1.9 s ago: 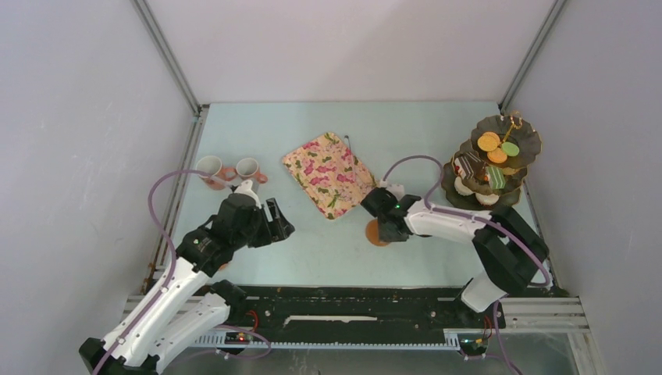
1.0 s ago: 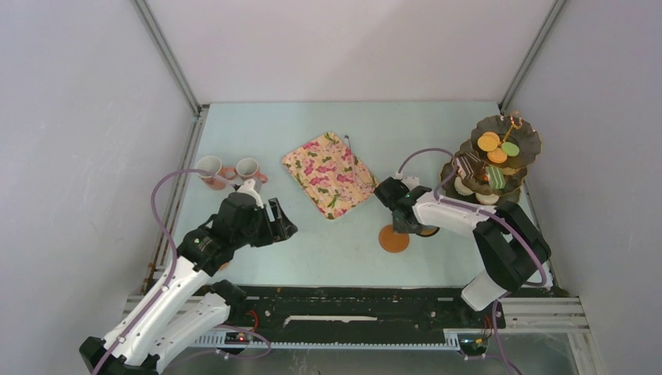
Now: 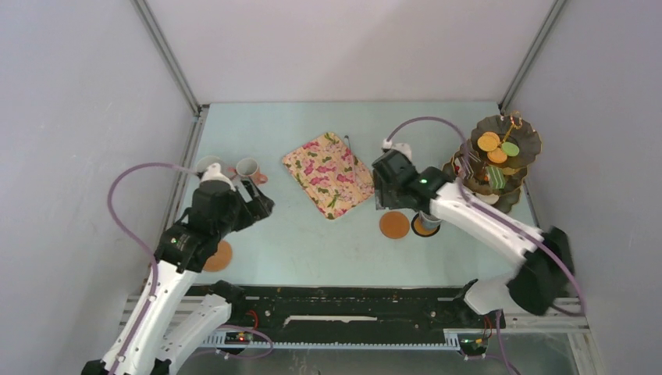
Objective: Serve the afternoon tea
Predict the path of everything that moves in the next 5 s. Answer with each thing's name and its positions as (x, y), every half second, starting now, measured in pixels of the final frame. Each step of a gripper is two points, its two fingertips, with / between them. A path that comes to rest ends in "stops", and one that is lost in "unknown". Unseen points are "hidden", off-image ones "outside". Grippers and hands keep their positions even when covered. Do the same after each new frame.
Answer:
small pink mug: (249, 172) (249, 172) (249, 172) (250, 173) (260, 180) (283, 197) hidden hidden hidden hidden (399, 210)
robot's left gripper: (246, 214)/(271, 202) (229, 191)/(243, 171) (240, 182)/(248, 164) (244, 181)/(245, 178) (248, 183)/(248, 183) (285, 211)/(285, 211) (299, 227)/(299, 227) (304, 227)/(304, 227) (294, 237)/(309, 210) (279, 210)/(299, 188) (286, 209)/(305, 191)
robot's right gripper: (382, 202)/(402, 200) (396, 203)/(417, 203) (412, 200)/(433, 201) (410, 201)/(430, 202) (380, 216)/(399, 213) (323, 234)/(343, 221) (315, 238)/(331, 224) (317, 231)/(322, 226) (335, 231)/(337, 230) (400, 222)/(403, 222) (399, 220)/(402, 220)

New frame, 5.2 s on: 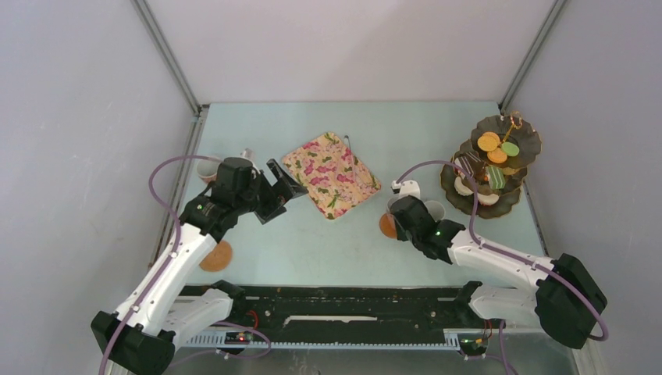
woven tan coaster: (215, 255) (215, 255) (215, 255) (215, 251) (213, 243) (212, 231) (212, 222) (211, 218) hidden (216, 217) (228, 216)
robot's left gripper: (286, 208)/(306, 191) (285, 206)/(305, 189) (237, 203)/(259, 183) (203, 232)/(212, 205) (219, 263)/(222, 236) (219, 245)/(224, 221) (212, 245)/(218, 224) (238, 230)/(241, 222) (224, 236)/(230, 214) (190, 224)/(196, 210) (216, 229)/(222, 219)
robot's right gripper: (399, 224)/(402, 223) (390, 229)/(398, 227) (392, 226)/(414, 221) (392, 225)/(415, 218) (388, 220)/(409, 211) (392, 220)/(413, 212) (394, 219)/(415, 211) (396, 217)/(418, 209) (396, 217)/(418, 209) (400, 215)/(422, 207) (402, 214)/(423, 207)

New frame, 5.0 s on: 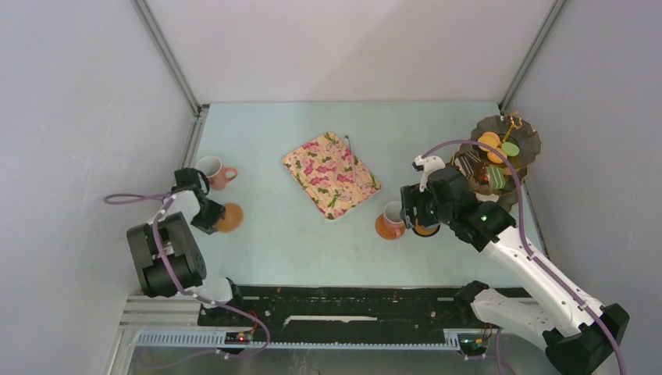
woven tan coaster: (228, 216) (240, 219) (240, 219) (244, 219) (283, 224) (338, 234) (356, 234) (352, 226) stops
robot's left gripper: (217, 229)/(223, 219) (275, 239)/(285, 231) (235, 213)/(255, 199) (230, 217)/(248, 210) (271, 220)/(286, 217) (339, 227)/(355, 229) (348, 221)/(364, 222) (340, 215)/(356, 216) (343, 215)/(359, 216) (341, 213)/(360, 214) (330, 191)/(355, 191)

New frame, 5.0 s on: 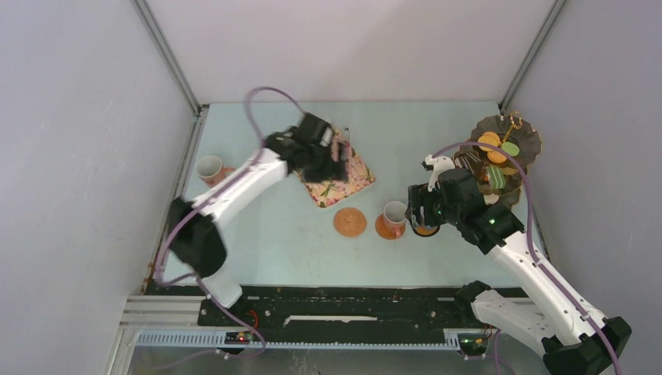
large pink mug: (214, 172) (214, 172) (214, 173) (222, 179) (251, 199) (294, 231) hidden hidden (348, 208) stops
robot's left gripper: (322, 182)/(346, 180) (200, 183)/(210, 160) (204, 196)/(207, 177) (211, 188)/(211, 187) (267, 208)/(267, 207) (291, 241)/(292, 241) (292, 244)/(292, 244) (275, 249)/(298, 226) (257, 240)/(282, 221) (263, 241)/(287, 223) (266, 240)/(289, 221)
robot's right gripper: (407, 213)/(429, 208) (406, 214)/(429, 208) (406, 214)/(428, 208) (404, 215)/(427, 209) (363, 231)/(386, 214) (317, 264)/(335, 239) (310, 247)/(319, 238) (325, 238)/(328, 236) (360, 223)/(364, 222) (352, 219)/(355, 217) (345, 227)/(361, 219)

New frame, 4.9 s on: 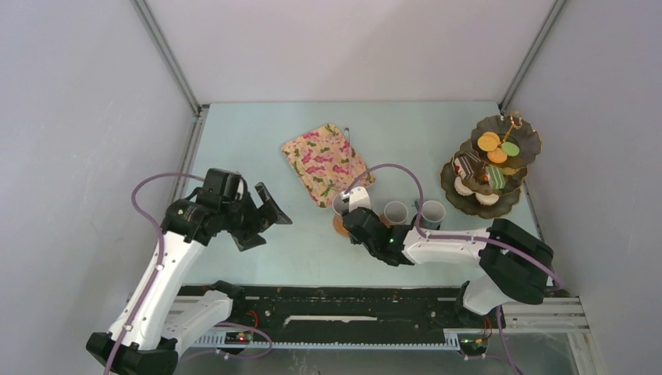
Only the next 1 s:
robot's left gripper: (266, 240)/(289, 222) (258, 211)/(283, 196) (196, 152)/(225, 153)
robot's right gripper: (350, 225)/(358, 221) (358, 199)/(391, 189) (476, 154)/(510, 151)

